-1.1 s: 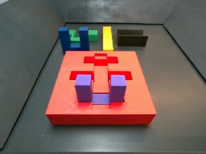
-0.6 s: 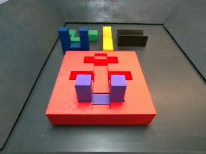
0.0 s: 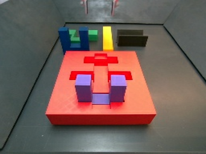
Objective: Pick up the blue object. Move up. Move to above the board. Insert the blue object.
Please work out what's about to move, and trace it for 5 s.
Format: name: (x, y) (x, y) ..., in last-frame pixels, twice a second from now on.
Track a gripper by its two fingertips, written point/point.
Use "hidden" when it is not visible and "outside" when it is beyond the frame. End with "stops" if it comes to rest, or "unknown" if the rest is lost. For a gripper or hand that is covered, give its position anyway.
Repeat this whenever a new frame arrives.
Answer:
blue U-shaped block: (74, 41) (74, 41) (74, 41) (74, 41) (74, 41) (74, 41) (76, 39) (76, 39) (75, 39) (75, 29) hidden
gripper: (112, 14)/(87, 13) (104, 24)/(80, 24) (100, 27)/(76, 26) (98, 31)/(74, 30) (95, 36)/(73, 35) (95, 38)/(73, 36) (91, 36)/(81, 36) (93, 36)/(82, 35) (90, 36)/(80, 35) (89, 23)/(79, 23) outside

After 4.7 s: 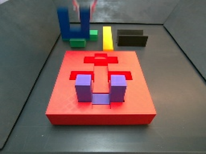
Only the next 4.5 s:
blue U-shaped block: (74, 24) hidden hidden hidden (100, 3) (110, 29) (109, 42) (104, 43) (102, 44) (101, 45)
gripper: (90, 17)/(79, 17) outside outside outside outside (133, 22)/(117, 22) (129, 36)/(115, 37) (123, 37)/(110, 37) (122, 38)/(109, 38) (121, 40)/(107, 40)

